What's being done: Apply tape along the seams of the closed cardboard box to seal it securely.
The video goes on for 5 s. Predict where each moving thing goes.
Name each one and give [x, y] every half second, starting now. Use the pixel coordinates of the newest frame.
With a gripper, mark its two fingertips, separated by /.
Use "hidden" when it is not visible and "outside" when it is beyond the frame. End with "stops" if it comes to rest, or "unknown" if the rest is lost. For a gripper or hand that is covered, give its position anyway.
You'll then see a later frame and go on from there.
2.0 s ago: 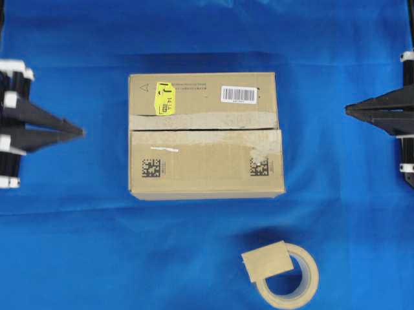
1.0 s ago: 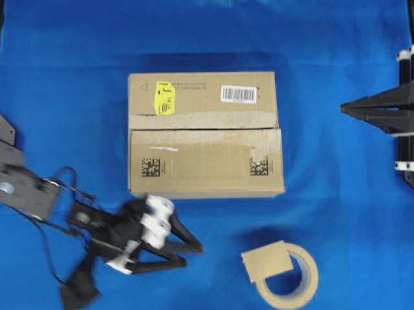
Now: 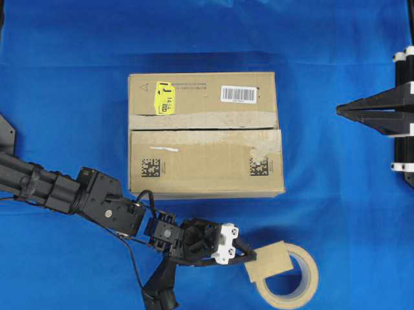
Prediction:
piece of beige tape: [267, 261] [267, 261] [263, 260] [256, 259] [245, 212] [233, 155] [218, 132] [206, 130] [200, 127] stops
left gripper: [256, 254]/[255, 258] [248, 257]/[247, 259] [245, 258]/[244, 261] [247, 255]/[247, 259] [239, 208]/[239, 212] [229, 151]/[228, 155] [208, 124]/[208, 128] [190, 120]/[190, 124] [183, 118]/[183, 122] stops
right gripper: [336, 108]/[336, 112] [335, 109]/[335, 113] [335, 110]/[335, 114] [335, 110]/[335, 114] [327, 112]/[327, 116] [316, 115]/[316, 119] [292, 119]/[292, 123] [257, 119]/[257, 123] [223, 113]/[223, 116] [208, 106]/[208, 119] [199, 110]/[198, 127]

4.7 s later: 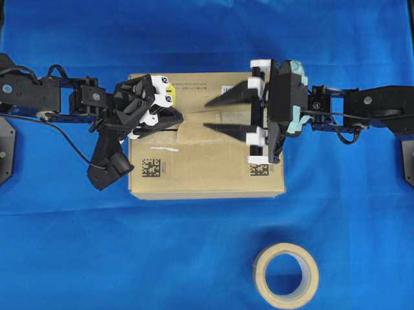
left gripper: [183, 117]/[183, 120] [183, 117]/[183, 120] [187, 112]/[181, 120] [192, 108]/[178, 119] [195, 105]/[177, 119] [185, 105]/[165, 116] [195, 111]/[181, 135] [197, 112]/[194, 143] [193, 119]/[193, 134] [195, 119]/[195, 122] [190, 118]/[190, 120]
right gripper: [204, 106]/[203, 125] [196, 112]/[195, 129] [194, 114]/[194, 129] [193, 116]/[192, 130] [191, 117]/[191, 131] [191, 117]/[191, 131] [195, 117]/[195, 132] [205, 117]/[205, 132] [217, 116]/[217, 126] [215, 114]/[215, 117] [214, 115]/[214, 118]

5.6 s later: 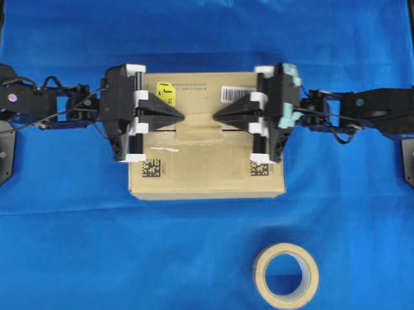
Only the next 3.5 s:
left gripper: [184, 116]/[184, 119] [186, 129]/[186, 132] [193, 144]/[193, 147] [196, 143]/[196, 146] [182, 137]/[182, 140] [158, 129]/[158, 132] [95, 123]/[95, 127] [58, 132]/[58, 136]
right gripper: [213, 116]/[213, 119] [212, 124]/[212, 127] [197, 133]/[197, 136] [194, 132]/[194, 134] [215, 126]/[215, 129] [245, 120]/[245, 123] [319, 120]/[319, 123] [351, 133]/[351, 137]

